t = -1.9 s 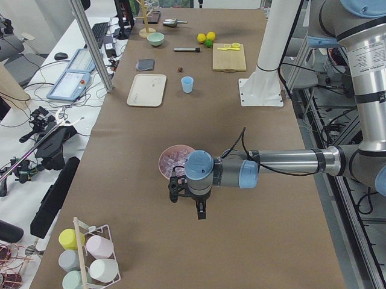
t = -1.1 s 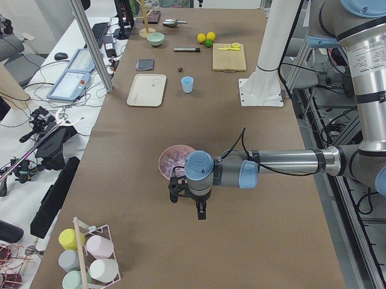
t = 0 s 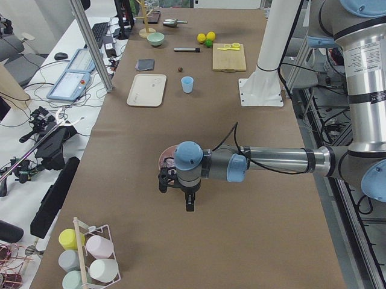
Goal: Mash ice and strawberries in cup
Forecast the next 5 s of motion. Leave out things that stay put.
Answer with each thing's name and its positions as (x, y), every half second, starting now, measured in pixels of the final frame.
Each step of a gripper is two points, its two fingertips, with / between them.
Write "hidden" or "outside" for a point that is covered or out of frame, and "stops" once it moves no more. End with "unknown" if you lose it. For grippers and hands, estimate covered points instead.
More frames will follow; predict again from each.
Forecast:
robot's left gripper: (191, 207)/(191, 186) (181, 191)/(184, 170) (163, 170)/(172, 151) (160, 159)/(167, 142) (170, 162)/(176, 147) (181, 169)/(187, 154) (182, 169)/(188, 155) (181, 170)/(187, 156) stops

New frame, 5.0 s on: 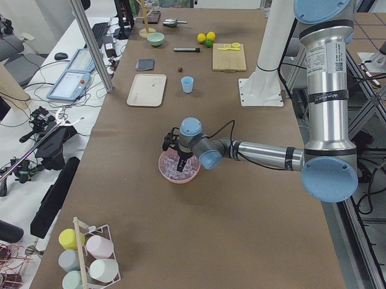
clear ice cube: (179, 171) (179, 171) (179, 170) (179, 170) (179, 168) (180, 167) (180, 166) (179, 163) (178, 159) (171, 153) hidden
robot's left gripper: (180, 170)/(186, 157) (180, 169)/(185, 158) (180, 169)/(185, 158) (180, 169)/(185, 158) (181, 169)/(185, 158) (181, 167)/(184, 159) (181, 166)/(184, 158) (183, 160)/(184, 156) (181, 158)/(183, 154) (174, 151)/(176, 147) (164, 134)/(165, 131)

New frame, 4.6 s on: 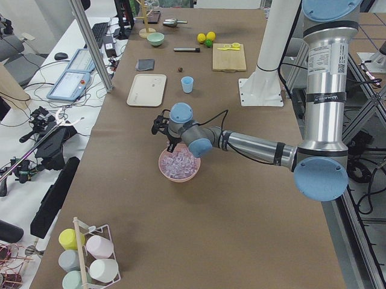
clear ice cube: (169, 152) hidden hidden hidden hidden hidden (188, 79) (188, 79) hidden hidden hidden
robot's left gripper: (173, 149)/(174, 146) (163, 131)/(165, 127) (168, 109)/(169, 105) (176, 93)/(177, 89) (182, 81)/(182, 77) (187, 76)/(188, 72) (186, 76)/(187, 73) (186, 76)/(187, 73) (186, 76)/(187, 73) (185, 77)/(185, 73) (183, 78)/(184, 75)

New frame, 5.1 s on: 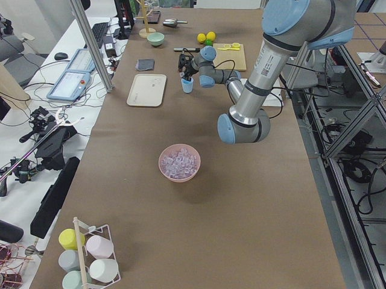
robot's left gripper: (183, 78)/(184, 75) (184, 80)/(185, 72) (184, 80)/(185, 71) (180, 92)/(183, 79) (173, 116)/(179, 104) (170, 139)/(178, 126) (179, 159)/(187, 145) (182, 167)/(189, 153) (182, 163)/(189, 150) (183, 165)/(188, 154) (184, 164)/(189, 154)

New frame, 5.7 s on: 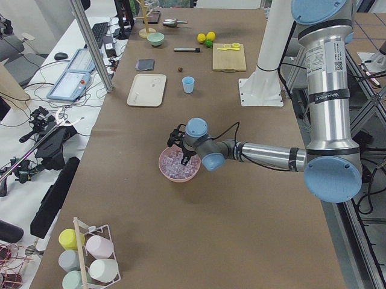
clear ice cube: (183, 165) (183, 163) (181, 155) (175, 135) (171, 116) (181, 95) (184, 90) (187, 86) (190, 82) hidden hidden
robot's left gripper: (185, 164)/(188, 156) (185, 161)/(187, 157) (184, 156)/(186, 152) (174, 137)/(176, 133) (171, 110)/(172, 106) (179, 90)/(179, 86) (181, 79)/(182, 75) (183, 79)/(183, 75) (188, 78)/(188, 74) (187, 81)/(188, 73) (189, 88)/(191, 76)

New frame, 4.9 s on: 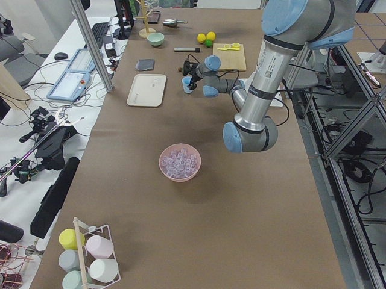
robot's left gripper: (188, 87)/(190, 74) (188, 93)/(192, 82) (179, 112)/(186, 101) (176, 145)/(186, 133) (179, 166)/(188, 153) (181, 172)/(191, 159) (186, 173)/(195, 161) (188, 174)/(198, 162) (190, 174)/(197, 165) (191, 174)/(197, 167) (192, 173)/(195, 169)

